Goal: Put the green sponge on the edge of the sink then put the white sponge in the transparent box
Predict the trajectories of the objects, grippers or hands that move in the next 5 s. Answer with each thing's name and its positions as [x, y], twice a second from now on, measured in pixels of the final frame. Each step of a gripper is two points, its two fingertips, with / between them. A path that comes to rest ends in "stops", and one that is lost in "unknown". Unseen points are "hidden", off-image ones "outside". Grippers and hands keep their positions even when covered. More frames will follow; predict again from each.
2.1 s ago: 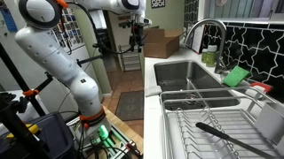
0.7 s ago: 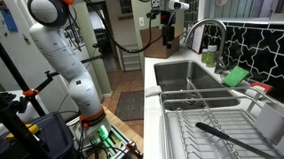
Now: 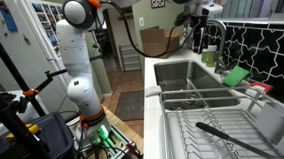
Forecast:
gripper: [196, 53]/[197, 46] [208, 57]/[210, 49] [213, 60]/[219, 52] [224, 71]/[234, 64] [232, 72]/[242, 64] [233, 74]/[243, 66] [235, 75]/[243, 69] [241, 72]/[243, 70] [244, 69]/[245, 68] [248, 62]/[249, 60] [241, 72]/[249, 65]

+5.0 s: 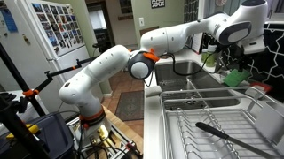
green sponge: [236, 77] [236, 78] [236, 78] [237, 77] [241, 71] [241, 63] [221, 61] [195, 62] [181, 64] [174, 65] [166, 68]
gripper: [241, 72]/[249, 65] [237, 76]/[246, 68] [238, 76]/[242, 73] [242, 75]/[242, 74] [248, 65]/[249, 65] [250, 56]/[251, 56] [228, 58]/[229, 57] [202, 59]/[202, 59] [186, 63]/[187, 63] [181, 64]/[182, 64] [171, 68]/[171, 68]

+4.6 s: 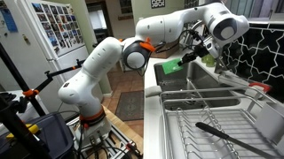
green sponge: [172, 66] [165, 68] [158, 71] [153, 74] [151, 76] [151, 78] [150, 80] [151, 81] stops
gripper: [179, 65]/[179, 65] [170, 68]/[170, 68] [163, 71]/[163, 71] [158, 74]/[158, 74] [157, 76]/[157, 76] [156, 78]/[156, 78] [155, 79]/[156, 80] [156, 79]/[157, 80] [157, 76]/[162, 80] [161, 76]/[168, 82] [158, 78]/[164, 86]

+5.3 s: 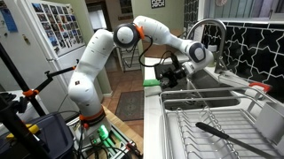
white sponge: [153, 91] [153, 91] [153, 91] [154, 91] [154, 91] [159, 88] [171, 81] [186, 73] [205, 68] [218, 63] [223, 62]
gripper: [157, 80]/[162, 88] [158, 82]/[163, 91] [159, 82]/[164, 91] [158, 86]/[162, 91] [159, 89]/[160, 89] [162, 86]/[163, 86] [176, 74]/[177, 74] [182, 69]/[182, 69] [204, 64]/[204, 64] [221, 54]/[221, 54] [222, 53]/[222, 53]

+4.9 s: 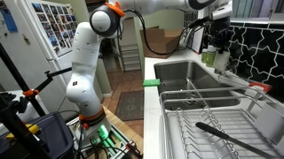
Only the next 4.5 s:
white sponge: [221, 61] [225, 65] [229, 68] [229, 72] [229, 76] stops
gripper: [222, 53]/[222, 53] [230, 54]/[231, 53] [228, 62]/[229, 61] [229, 66]/[230, 65] [228, 71]/[229, 69] [227, 68]/[232, 61] [220, 56]/[225, 50] [212, 46]/[215, 42] [197, 41]/[196, 37] [194, 37]/[191, 33]

